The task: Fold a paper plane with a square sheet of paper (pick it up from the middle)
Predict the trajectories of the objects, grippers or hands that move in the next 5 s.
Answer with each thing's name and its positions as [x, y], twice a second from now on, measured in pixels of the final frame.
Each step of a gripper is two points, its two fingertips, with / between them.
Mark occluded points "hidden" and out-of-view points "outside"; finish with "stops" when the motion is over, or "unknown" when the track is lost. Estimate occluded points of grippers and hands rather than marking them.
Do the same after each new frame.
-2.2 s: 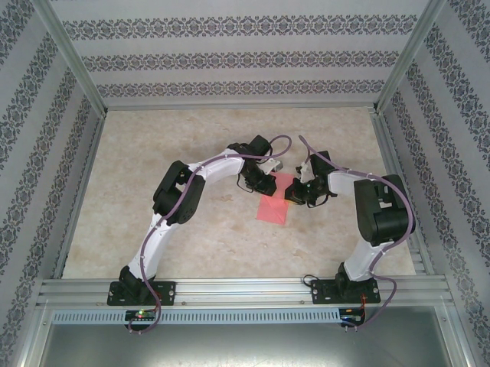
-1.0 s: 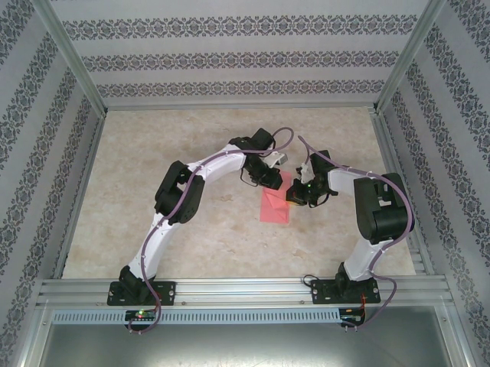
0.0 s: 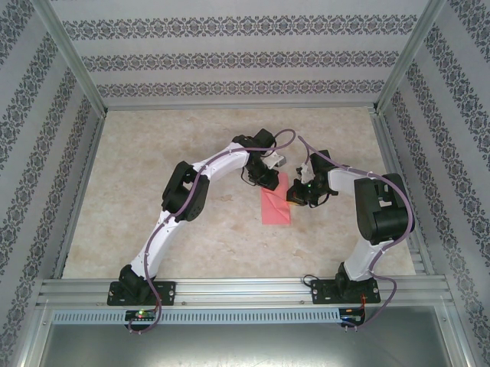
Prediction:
robot's left gripper: [271, 189]/[274, 190] [271, 189]/[274, 190] [271, 189]/[274, 190] [272, 189]/[276, 190] [270, 179]/[275, 180] [275, 191]/[278, 192] [273, 199]/[276, 199] stops

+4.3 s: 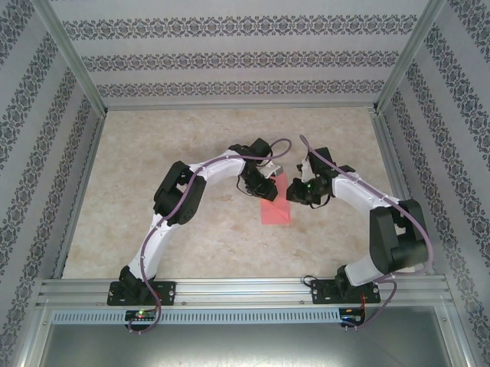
robot's left gripper: [270, 200]/[273, 201] [270, 200]/[274, 201] [270, 200]/[274, 201] [270, 199]/[274, 200] [269, 198]/[274, 199] [269, 198]/[274, 199] [272, 189]/[277, 190] stops
robot's right gripper: [288, 198]/[290, 199] [285, 208]/[288, 210] [285, 207]/[290, 209] [286, 208]/[287, 208] stops

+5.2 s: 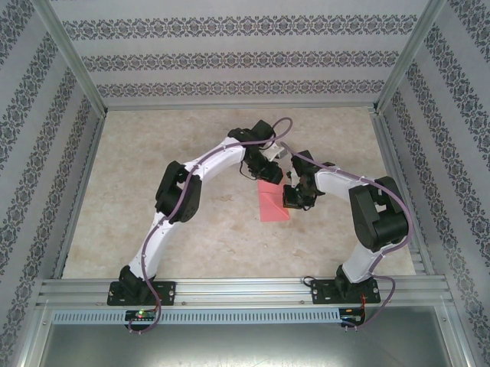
robot's left gripper: [273, 182]/[279, 184] [271, 192]/[276, 193] [272, 197]/[277, 198] [269, 200]/[273, 201] stops
robot's right gripper: [287, 207]/[287, 207] [286, 207]/[286, 207] [285, 207]/[285, 207] [285, 207]/[285, 207] [285, 204]/[288, 204] [279, 210]/[279, 210] [279, 213]/[279, 213] [281, 214]/[281, 214] [288, 220]/[288, 220] [283, 215]/[283, 215] [275, 211]/[275, 211]

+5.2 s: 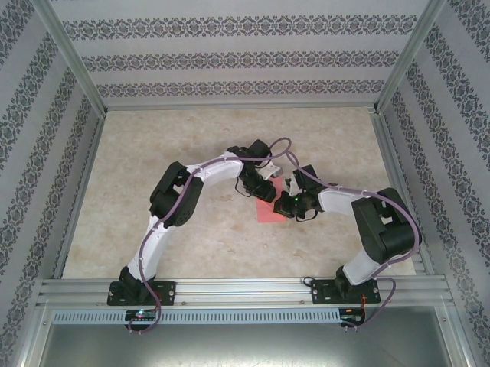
pink sheet of paper: [270, 200] [267, 201] [264, 202] [260, 200] [256, 198] [254, 195] [253, 195] [253, 195] [253, 195] [249, 192] [247, 189]
robot's left gripper: [267, 200]/[271, 202] [263, 201]/[267, 204] [256, 196]/[260, 201] [246, 192]/[251, 197] [239, 188]/[244, 194] [229, 173]/[240, 179] [207, 190]/[224, 192] [217, 196]/[232, 194] [220, 195]/[234, 193] [222, 195]/[235, 190] [226, 183]/[236, 175]
robot's right gripper: [275, 211]/[275, 211] [276, 211]/[276, 211] [276, 212]/[276, 212] [277, 213]/[277, 213] [278, 214]/[278, 214] [259, 200]/[265, 198] [256, 196]/[266, 190] [259, 196]/[267, 192] [256, 198]/[257, 198] [251, 190]/[251, 190] [253, 178]/[253, 178]

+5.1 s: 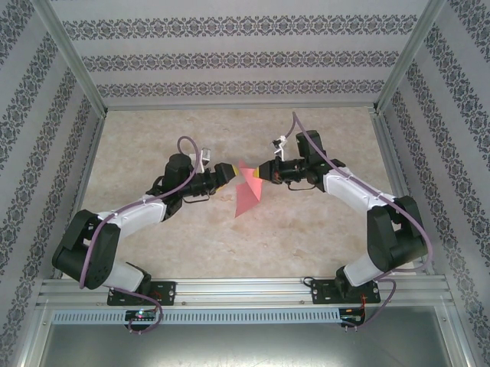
pink sheet of paper: [247, 188] [247, 190] [247, 191] [247, 192] [248, 192] [249, 193] [250, 194] [253, 188] [258, 179] stops
robot's left gripper: [229, 180]/[238, 172] [244, 182]/[253, 174] [246, 186]/[256, 177] [252, 185]/[261, 175] [253, 186]/[261, 178] [252, 191]/[257, 187] [252, 193]/[254, 191] [253, 190]/[255, 189] [258, 180]/[258, 180] stops
robot's right gripper: [254, 176]/[254, 176] [255, 183]/[255, 183] [256, 182]/[256, 182] [258, 182]/[258, 182] [258, 186]/[258, 186] [258, 186]/[258, 186] [257, 190]/[259, 193] [264, 188]/[271, 196] [259, 189]/[265, 200] [260, 187]/[262, 193] [264, 190]/[264, 191]

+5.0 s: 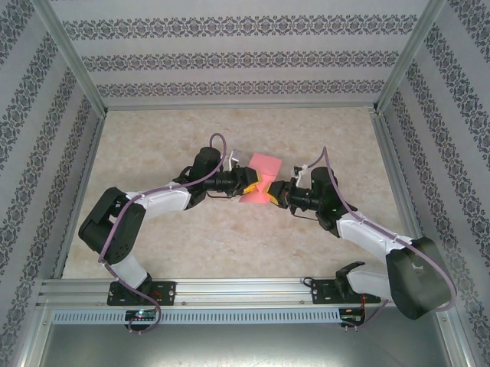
pink sheet of paper: [261, 179] [274, 183] [301, 174] [275, 206] [268, 212] [265, 211] [263, 212] [262, 212] [260, 211] stops
robot's left gripper: [259, 184]/[262, 180] [254, 183]/[263, 176] [226, 172]/[237, 165] [204, 178]/[215, 170] [205, 183]/[216, 174] [243, 194]/[251, 191] [256, 205]/[261, 204] [253, 209]/[258, 209] stops
robot's right gripper: [264, 190]/[264, 191] [275, 195]/[275, 195] [303, 198]/[303, 198] [278, 217]/[280, 215] [249, 225]/[260, 221] [273, 218]/[286, 218] [279, 221]/[290, 224] [275, 222]/[280, 224] [273, 220]/[274, 220] [266, 218]/[266, 218] [260, 215]/[260, 215]

